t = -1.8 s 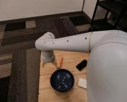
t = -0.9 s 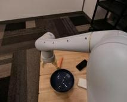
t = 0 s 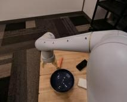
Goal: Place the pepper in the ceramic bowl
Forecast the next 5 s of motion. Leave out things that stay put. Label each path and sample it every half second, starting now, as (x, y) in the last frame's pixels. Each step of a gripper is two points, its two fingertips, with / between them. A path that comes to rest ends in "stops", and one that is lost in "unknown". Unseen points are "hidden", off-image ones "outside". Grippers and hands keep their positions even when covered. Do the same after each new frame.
robot's right gripper: (45, 67)/(57, 65) (45, 67)/(57, 65) (45, 67)/(57, 65) (45, 67)/(57, 65) (46, 66)/(58, 65) (50, 63)/(62, 64) (53, 62)/(65, 63) (55, 61)/(66, 62) (55, 62)/(65, 63) (54, 63)/(64, 64) (58, 63)/(61, 63)

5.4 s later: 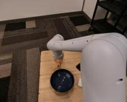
orange toy pepper with green stem: (59, 62) (53, 66) (51, 71) (52, 75) (52, 75) (52, 75) (52, 75) (52, 75) (52, 76) stops
robot's right gripper: (59, 61)/(60, 61) (53, 66)/(54, 66) (52, 71)/(52, 71) (53, 73)/(54, 73) (53, 73)/(54, 73) (53, 73)/(54, 73) (53, 73)/(54, 73) (54, 70)/(55, 70) (53, 72)/(54, 72) (54, 74)/(55, 74) (53, 74)/(54, 74)

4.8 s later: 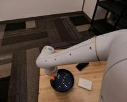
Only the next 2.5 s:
robot's right gripper: (53, 74)/(54, 74) (53, 74)/(54, 74) (53, 74)/(54, 74) (53, 74)/(54, 74) (53, 74)/(54, 74) (50, 74)/(58, 74)

